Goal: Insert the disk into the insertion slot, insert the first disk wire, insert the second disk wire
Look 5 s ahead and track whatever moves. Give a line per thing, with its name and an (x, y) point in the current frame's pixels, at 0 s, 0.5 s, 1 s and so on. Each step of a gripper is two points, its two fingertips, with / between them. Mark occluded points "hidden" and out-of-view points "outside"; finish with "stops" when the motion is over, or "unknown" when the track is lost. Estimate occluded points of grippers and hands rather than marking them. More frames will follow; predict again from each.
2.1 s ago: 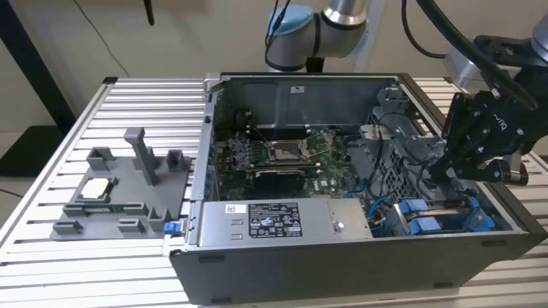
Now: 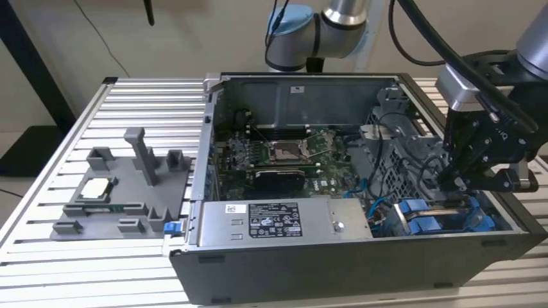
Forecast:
gripper: (446, 183)/(448, 187) (444, 185)/(446, 189) (447, 185)/(449, 190) (446, 187)/(448, 191) (444, 189)/(447, 193) (443, 191)/(446, 195) (443, 192)/(445, 196) (442, 193)/(444, 197) (442, 194)/(444, 198) stops

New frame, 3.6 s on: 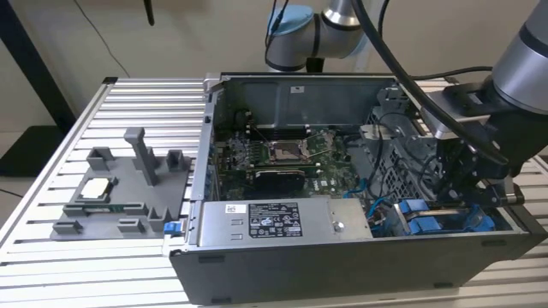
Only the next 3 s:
gripper: (442, 193)/(444, 197) (442, 194)/(444, 198) (441, 195)/(444, 199) (440, 198)/(442, 202) (440, 193)/(445, 202) (449, 180)/(455, 189) (456, 171)/(463, 180)

